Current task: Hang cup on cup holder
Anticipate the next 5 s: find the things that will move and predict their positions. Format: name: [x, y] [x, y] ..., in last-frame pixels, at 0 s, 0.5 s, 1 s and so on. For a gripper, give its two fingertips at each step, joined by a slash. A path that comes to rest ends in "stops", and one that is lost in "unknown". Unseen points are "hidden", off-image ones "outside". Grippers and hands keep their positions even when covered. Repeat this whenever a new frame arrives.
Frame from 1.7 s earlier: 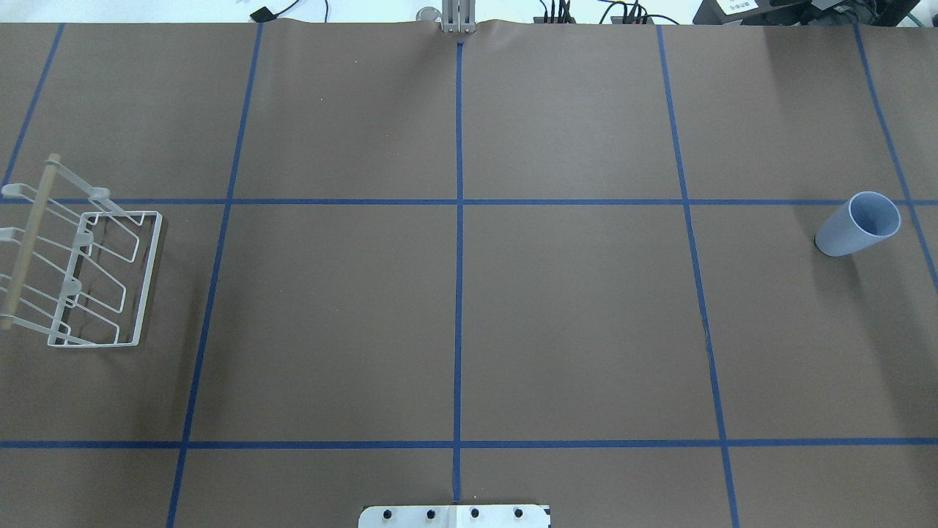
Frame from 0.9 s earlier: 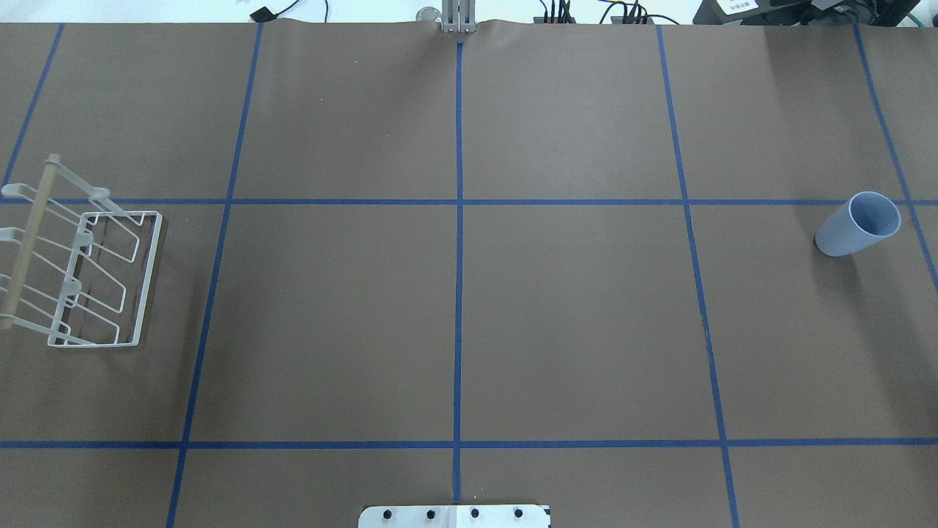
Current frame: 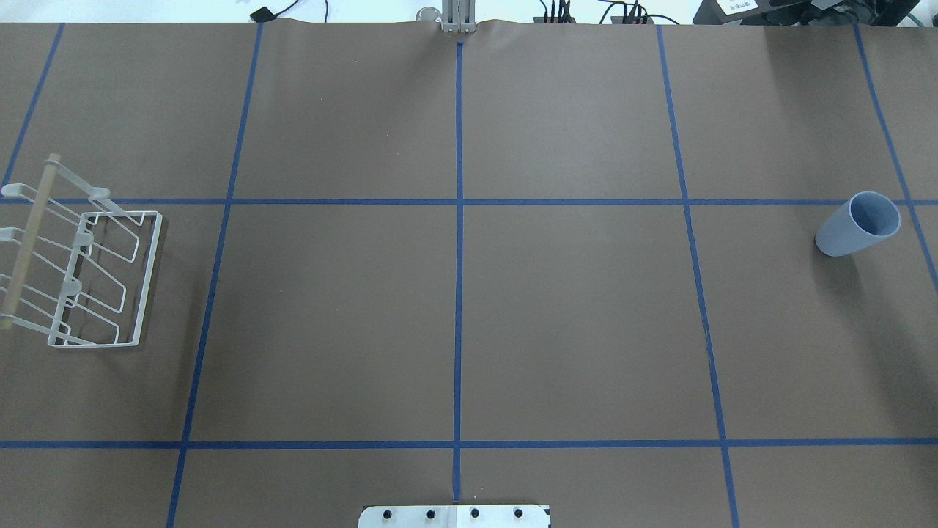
light blue cup: [857, 224] [857, 224] [857, 224] [857, 224] [856, 210] [855, 184] [839, 160] [820, 135] [815, 119] [817, 119] [751, 145]
robot's left gripper: outside outside outside outside outside outside outside outside outside/[25, 94] [121, 139]/[137, 106] [191, 168]/[201, 120]
robot's right gripper: outside [910, 191]/outside [875, 194]/[916, 171] [866, 213]/[903, 191] [872, 208]/[876, 205] [877, 175]/[879, 173] [852, 144]/[854, 144] [845, 126]/[847, 126] [848, 115]/[849, 115] [855, 116]/[856, 116] [799, 135]/[798, 136]

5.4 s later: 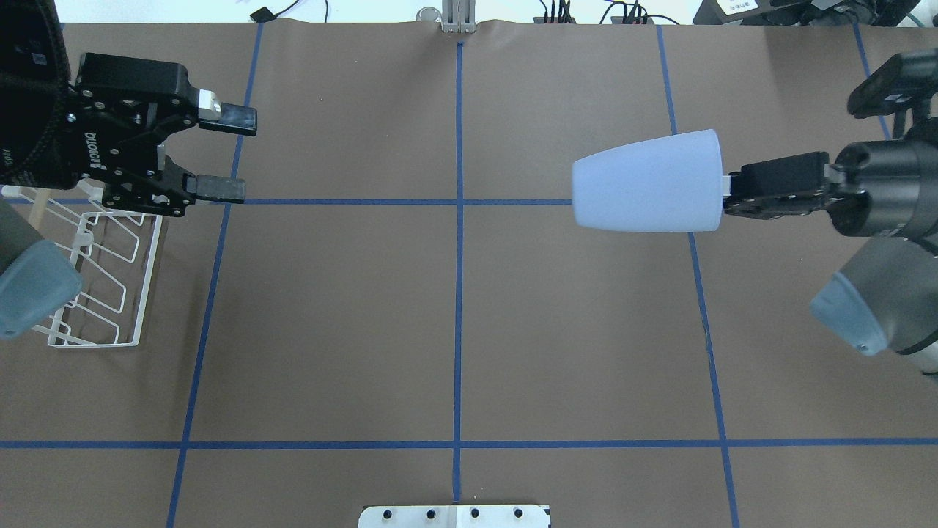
light blue cup: [649, 183] [550, 239] [503, 289] [472, 311] [459, 309] [447, 302] [423, 296] [414, 292] stops
robot's left gripper: [241, 186]/[250, 125] [297, 208]/[302, 141] [318, 229]/[318, 159] [337, 266]/[344, 201] [349, 290]/[358, 230] [353, 299]/[363, 241] [355, 304]/[366, 248] [355, 305]/[366, 251] [361, 304]/[370, 259] [365, 304]/[372, 268] [364, 305]/[370, 269]
robot's right gripper: [674, 191]/[673, 192] [569, 242]/[568, 243] [516, 296]/[515, 297] [493, 315]/[492, 315] [485, 313]/[484, 313] [476, 304]/[475, 304] [454, 297]/[453, 297] [449, 297]/[449, 297] [447, 290]/[446, 290] [446, 288]/[445, 288] [472, 293]/[460, 298]

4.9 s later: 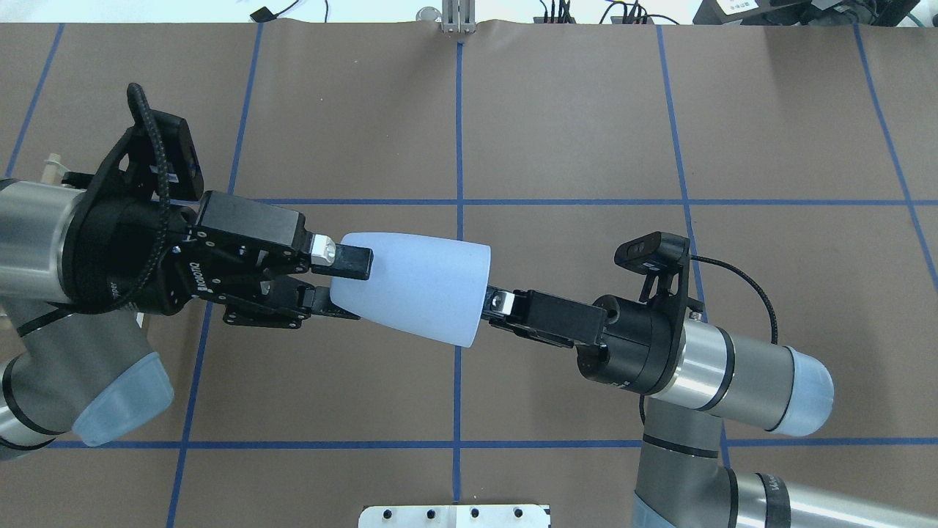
light blue cup: [412, 286] [408, 287] [402, 277] [373, 245] [322, 186] [236, 132] [169, 119] [113, 123] [72, 120] [65, 143] [72, 170]
robot's left gripper: [364, 305]/[370, 269] [361, 306]/[366, 270] [355, 299]/[360, 263] [334, 270]/[337, 237] [287, 211]/[292, 180] [207, 150]/[219, 124] [136, 126]/[156, 110] [72, 125]/[101, 120] [28, 118]/[65, 120] [18, 133]/[64, 138] [16, 157]/[66, 164]
robot's right gripper: [460, 291]/[452, 295] [523, 301]/[505, 306] [596, 256]/[590, 264] [653, 173]/[672, 191] [737, 133]/[774, 145] [821, 158]/[873, 147] [918, 182]/outside outside outside stops

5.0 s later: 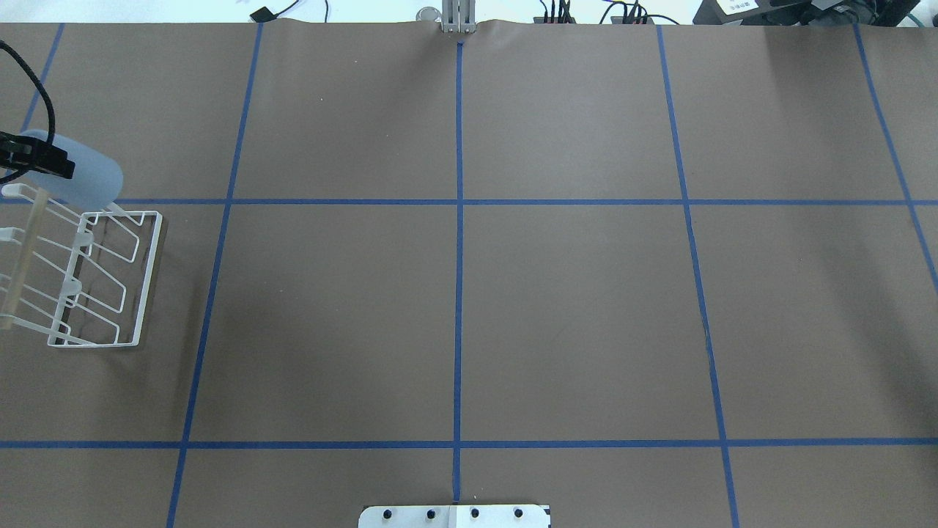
light blue cup: [72, 170] [86, 180] [96, 188] [103, 193] [119, 205] stops
robot's left gripper: [16, 157]/[66, 164] [46, 175]/[93, 184] [48, 177]/[94, 186] [58, 182]/[103, 190] [81, 192]/[124, 200] [75, 189]/[131, 201] outside/[58, 166] outside outside outside outside

